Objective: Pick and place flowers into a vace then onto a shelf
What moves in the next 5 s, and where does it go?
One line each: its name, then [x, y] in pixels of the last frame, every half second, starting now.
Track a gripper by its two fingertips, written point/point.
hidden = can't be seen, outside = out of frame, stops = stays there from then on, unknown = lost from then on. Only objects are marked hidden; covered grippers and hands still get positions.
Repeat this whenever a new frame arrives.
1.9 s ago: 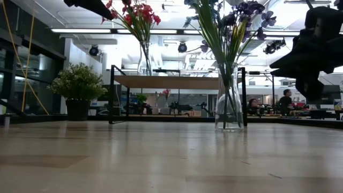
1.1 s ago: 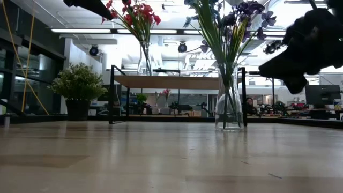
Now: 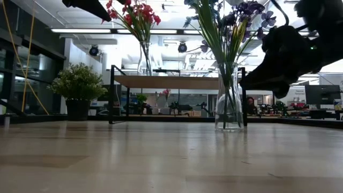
glass vase with blue and purple flowers: [228, 65] [228, 66] [225, 66] [225, 66] [224, 66] [222, 67] [222, 67] [213, 50] [211, 13] [210, 2] [209, 1]
robot's left gripper: [110, 21]/[126, 4] [110, 22]/[126, 4] [109, 22]/[125, 5] [109, 23]/[124, 6] [108, 23]/[124, 7] [108, 23]/[123, 8] [107, 24]/[123, 8] [107, 24]/[123, 8] [104, 26]/[119, 10] stops
robot's right gripper: [239, 84]/[240, 87] [236, 85]/[238, 95] [228, 77]/[231, 87] [227, 76]/[229, 86] [219, 83]/[222, 92] [207, 78]/[211, 86] [207, 82]/[210, 86] [199, 67]/[202, 73] [196, 27]/[199, 34] [197, 0]/[201, 7] [200, 9]/[204, 14]

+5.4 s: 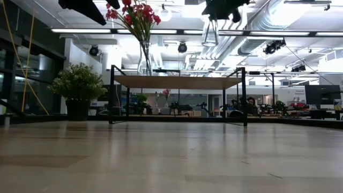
glass vase with blue and purple flowers: [210, 3] [200, 26] [199, 39] [201, 43] [203, 43] [205, 43] [206, 43] stops
robot's right gripper: [202, 16]/[207, 20] [190, 38]/[195, 41] [191, 50]/[195, 53] [194, 57]/[199, 59] [194, 57]/[199, 60] [198, 65]/[205, 68] [198, 65]/[205, 68] [199, 66]/[205, 69] [199, 66]/[205, 69] [202, 57]/[208, 61] [203, 57]/[211, 61]

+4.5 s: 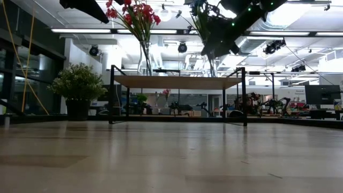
robot's left gripper: [108, 23]/[124, 5] [108, 23]/[124, 4] [108, 23]/[124, 4] [108, 23]/[123, 4] [106, 16]/outside [94, 5]/outside [82, 3]/outside outside [64, 15]/outside [68, 29]/[60, 2] [77, 31]/[69, 3]
robot's right gripper: [202, 57]/[208, 61] [203, 57]/[211, 61] [211, 47]/[218, 52] [226, 13]/[230, 24] outside/[253, 0] outside outside outside outside outside/[327, 3] outside/[294, 15]

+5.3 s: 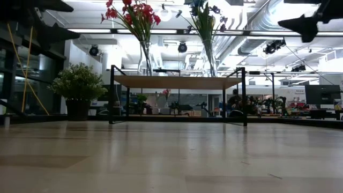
robot's left gripper: [81, 35]/[73, 8] [85, 50]/[83, 28] [90, 48]/[87, 27] [88, 56]/[90, 38] [93, 60]/[96, 44] [95, 61]/[98, 45] [95, 62]/[98, 48] [94, 61]/[97, 48] [93, 73]/[95, 59] stops
robot's right gripper: [285, 4]/[278, 25] [273, 22]/[268, 40] [268, 23]/[262, 41] [265, 30]/[262, 46] [258, 38]/[257, 51] [258, 42]/[255, 56] [258, 47]/[254, 57] [258, 44]/[254, 54] [258, 47]/[254, 60] stops

